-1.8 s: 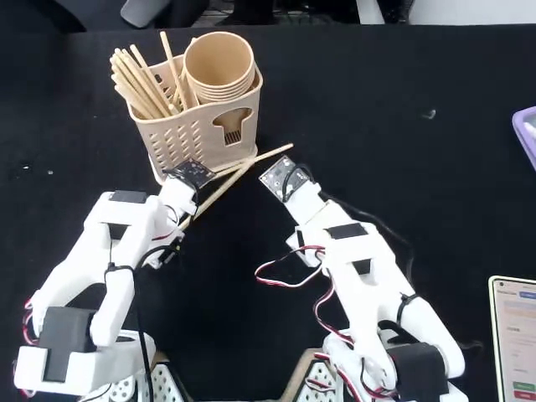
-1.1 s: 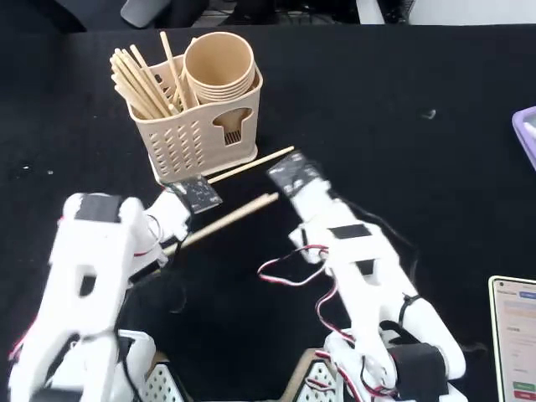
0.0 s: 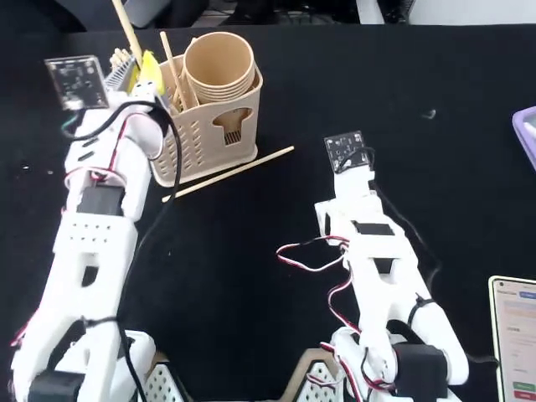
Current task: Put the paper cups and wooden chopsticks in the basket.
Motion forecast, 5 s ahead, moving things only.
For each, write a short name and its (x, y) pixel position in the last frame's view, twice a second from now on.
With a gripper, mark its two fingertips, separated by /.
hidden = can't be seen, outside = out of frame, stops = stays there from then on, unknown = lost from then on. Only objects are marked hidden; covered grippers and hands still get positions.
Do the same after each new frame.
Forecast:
wooden chopstick: (138, 57) (144, 64) (153, 102) stops
wooden chopstick: (139, 55) (146, 63) (158, 100) stops
left gripper: (137, 56)/(147, 51) (144, 72)/(161, 70) (132, 70)/(152, 66) (88, 186)/(104, 183) (83, 215)/(97, 212) (88, 223)/(100, 218) (79, 230)/(90, 223) stops
right gripper: (334, 205)/(353, 201) (334, 205)/(353, 201) (334, 205)/(353, 201) (310, 194)/(323, 182) (298, 190)/(306, 174) (291, 187)/(293, 169) (289, 189)/(290, 171) (292, 210)/(298, 193) (290, 162)/(307, 163) (289, 154)/(302, 157) (289, 158)/(297, 160)

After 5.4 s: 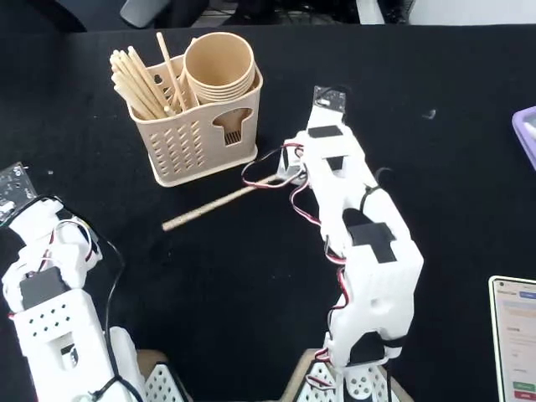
wooden chopstick: (234, 196) (233, 201) (233, 204) (234, 210) (234, 211) (234, 211) (234, 240) (236, 251) (238, 262) (246, 248) (243, 239)
right gripper: (294, 170)/(301, 172) (292, 171)/(306, 173) (282, 184)/(293, 186) (288, 208)/(304, 205) (286, 236)/(296, 221) (287, 233)/(291, 214) (296, 260)/(298, 254) (276, 265)/(278, 259) (256, 270)/(259, 264) (253, 255)/(257, 247) (252, 250)/(258, 236)

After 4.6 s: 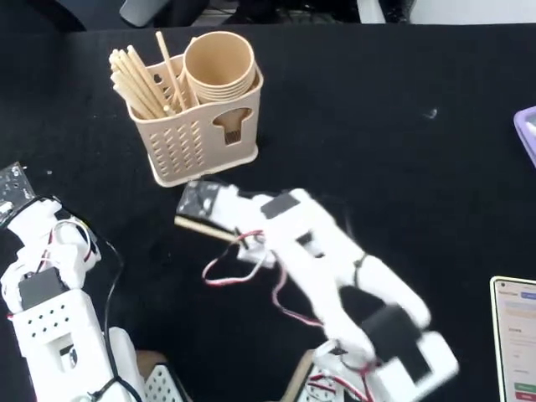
wooden chopstick: (248, 245) (242, 237) (240, 255) (248, 260) (236, 206) (214, 70) (169, 47) (148, 76) (157, 102) stops
left gripper: (77, 231)/(88, 224) (77, 231)/(88, 224) (77, 231)/(88, 224) (77, 231)/(88, 224) (77, 231)/(88, 224) (77, 231)/(88, 224) (77, 232)/(88, 225) (77, 233)/(88, 226) (83, 233)/(95, 228) (98, 232)/(114, 231) (116, 255)/(130, 255)
right gripper: (254, 250)/(257, 243) (252, 250)/(259, 234) (241, 265)/(248, 249) (243, 262)/(245, 255) (251, 215)/(255, 209) (206, 70)/(220, 64) (160, 41)/(172, 35) (140, 51)/(157, 42) (192, 88)/(214, 74) (290, 181)/(306, 175) (311, 239)/(319, 237)

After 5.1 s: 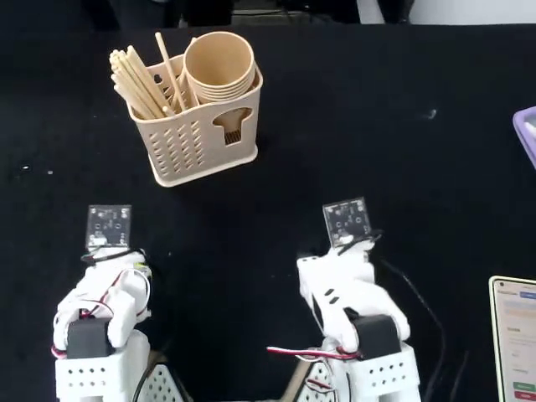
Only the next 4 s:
smartphone: (516, 340) (516, 340) (516, 340) (521, 340) (525, 339) (529, 339) hidden hidden hidden
right gripper: (311, 249)/(317, 247) (330, 260)/(337, 260) (334, 266)/(341, 266) stops

